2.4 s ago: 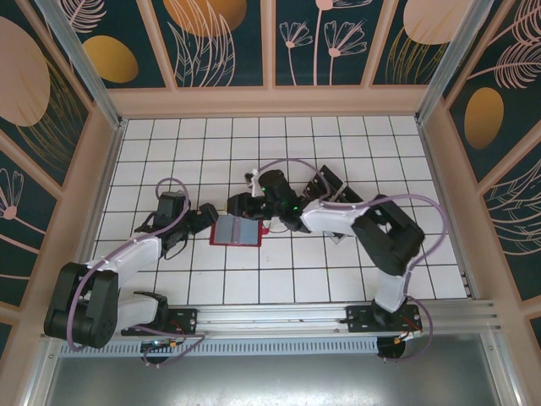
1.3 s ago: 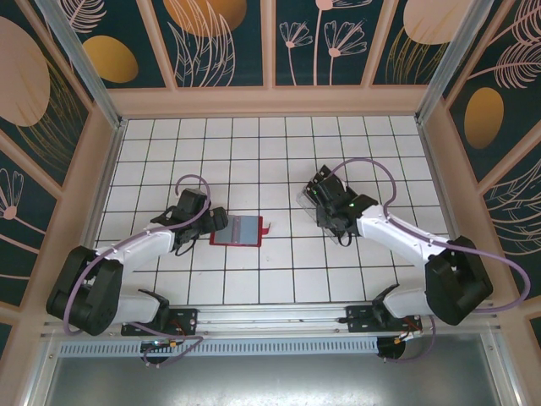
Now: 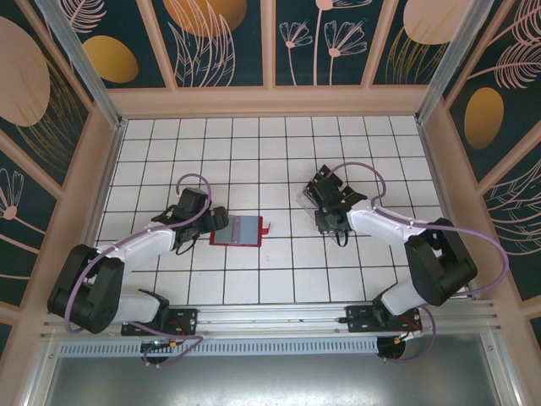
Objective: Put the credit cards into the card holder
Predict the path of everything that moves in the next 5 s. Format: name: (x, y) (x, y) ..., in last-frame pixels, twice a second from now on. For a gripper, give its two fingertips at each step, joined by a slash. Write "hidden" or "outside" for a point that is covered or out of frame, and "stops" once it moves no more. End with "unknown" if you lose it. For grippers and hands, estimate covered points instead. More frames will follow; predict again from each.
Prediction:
red card holder: (237, 230) (237, 230) (237, 230) (237, 230) (237, 230) (237, 230) (237, 230) (237, 230) (237, 232) (256, 222) (262, 222)
black credit card: (322, 220) (322, 219) (322, 219) (317, 219) (294, 213) (273, 210) (255, 219) (240, 227) (243, 228) (260, 218) (269, 217)
clear rack of black cards: (332, 204) (341, 202) stops
robot's left gripper: (194, 223)/(221, 216) (194, 220)/(222, 213) (194, 220)/(222, 213) (194, 220)/(222, 213) (195, 219)/(222, 212) (189, 205)/(215, 194) (188, 198)/(213, 187) (188, 198)/(214, 187) (190, 197)/(215, 186) (194, 198)/(219, 188) (213, 211)/(239, 206)
robot's right gripper: (328, 223)/(333, 223) (328, 218)/(333, 218) (330, 220)/(333, 219) (331, 220)/(332, 220) (320, 201)/(320, 201) (268, 207)/(268, 207) (243, 218)/(243, 218) (243, 220)/(243, 220) (247, 222)/(247, 222) (264, 212)/(264, 212) (276, 208)/(276, 208)

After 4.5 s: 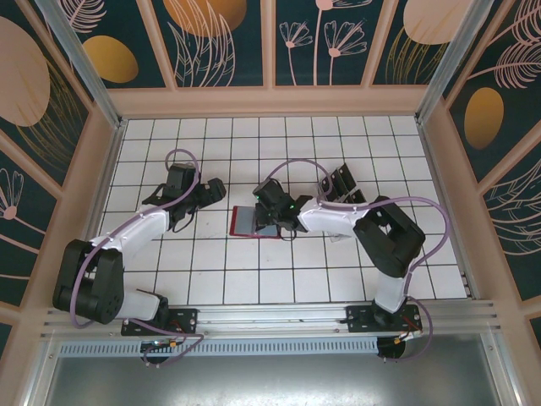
red card holder: (256, 222) (262, 222) (269, 222) (268, 221) (263, 221) stops
black credit card: (260, 218) (269, 217) (277, 216) (272, 218) (265, 220) (271, 213) (277, 210) (271, 212) (268, 213) stops
robot's left gripper: (194, 199)/(219, 188) (213, 211)/(239, 206) (220, 218)/(247, 217) (214, 218)/(242, 215) (210, 218)/(238, 214) (209, 218)/(237, 215) (210, 220)/(238, 218) stops
robot's right gripper: (264, 212)/(264, 212) (276, 208)/(276, 208) (282, 212)/(282, 212) (276, 214)/(277, 214) (265, 217)/(265, 217) (273, 208)/(273, 208) (281, 205)/(281, 205) (275, 208)/(275, 208) (273, 208)/(273, 208) stops

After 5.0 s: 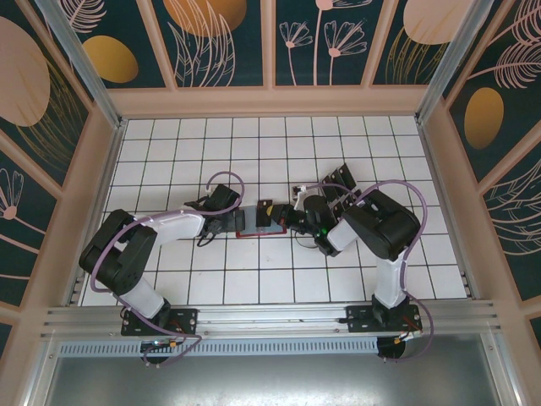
robot's right gripper: (269, 209)/(269, 209) (270, 211)/(270, 211) (270, 213)/(270, 213) (270, 216)/(270, 216) (266, 216)/(266, 216) (261, 213)/(263, 214) (262, 207)/(270, 209) (259, 210)/(266, 211) (251, 211)/(257, 212) (256, 209)/(263, 210) (258, 210)/(266, 210)

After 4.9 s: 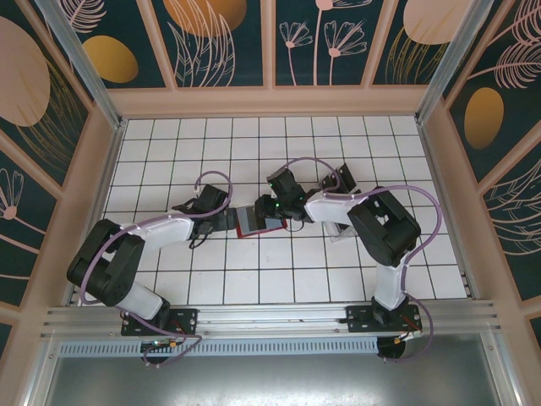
red card holder: (260, 218) (258, 219) (255, 223) (257, 225) (257, 228) (256, 228) (254, 229) (245, 233) stops
black credit card: (256, 217) (251, 220) (245, 223) (245, 227) (246, 231) (245, 231) (243, 232) (233, 233) stops
robot's left gripper: (201, 220)/(229, 217) (201, 222)/(229, 219) (200, 222)/(228, 219) (196, 216)/(224, 212) (195, 219)/(223, 215) (194, 221)/(223, 218) (194, 223)/(222, 219) (194, 223)/(223, 219) (193, 219)/(221, 215) (182, 236)/(211, 231) (182, 240)/(210, 233)
robot's right gripper: (258, 209)/(266, 210) (252, 213)/(259, 213) (244, 218)/(251, 218) (245, 220)/(254, 221) (244, 220)/(254, 220) (248, 230)/(259, 230) (245, 234)/(255, 233) (235, 237)/(245, 236) (230, 240)/(242, 238) stops

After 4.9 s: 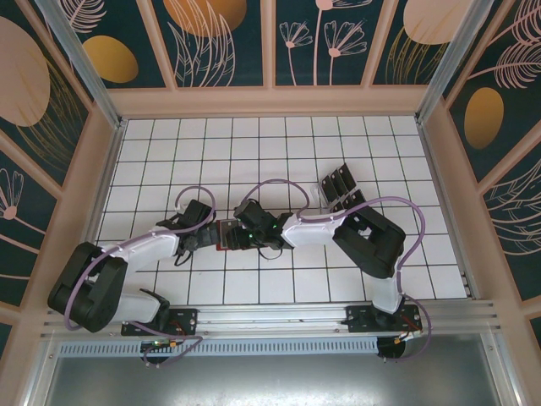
robot's right gripper: (231, 241)/(242, 239) (229, 241)/(240, 239) (225, 243)/(237, 240) (228, 241)/(242, 238) (237, 240)/(246, 239) (247, 234)/(253, 233) (249, 234)/(249, 234) (247, 234)/(247, 234) (238, 234)/(238, 234) (239, 234)/(239, 234) (242, 234)/(243, 234)

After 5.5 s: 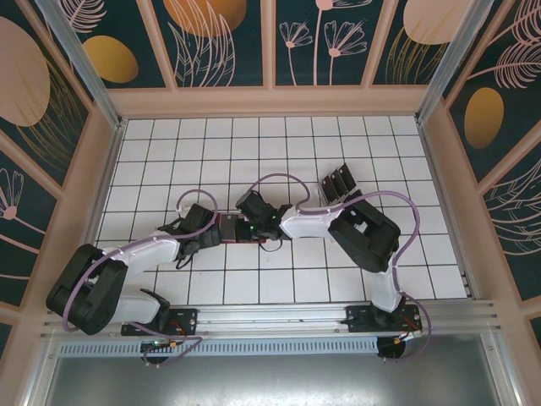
robot's left gripper: (184, 239)/(213, 234) (184, 239)/(213, 234) (185, 234)/(214, 227) (192, 212)/(221, 206) (193, 209)/(222, 204) (197, 214)/(226, 210) (197, 213)/(226, 209) (199, 214)/(227, 210) (201, 217)/(228, 214) (204, 226)/(231, 224) (209, 233)/(236, 232)
robot's right gripper: (239, 234)/(239, 234) (237, 234)/(237, 234) (239, 221)/(247, 221) (254, 215)/(266, 214) (251, 217)/(263, 216) (247, 218)/(260, 217) (243, 218)/(256, 217) (250, 215)/(263, 214) (249, 217)/(261, 216) (243, 219)/(255, 218) (240, 220)/(251, 220)

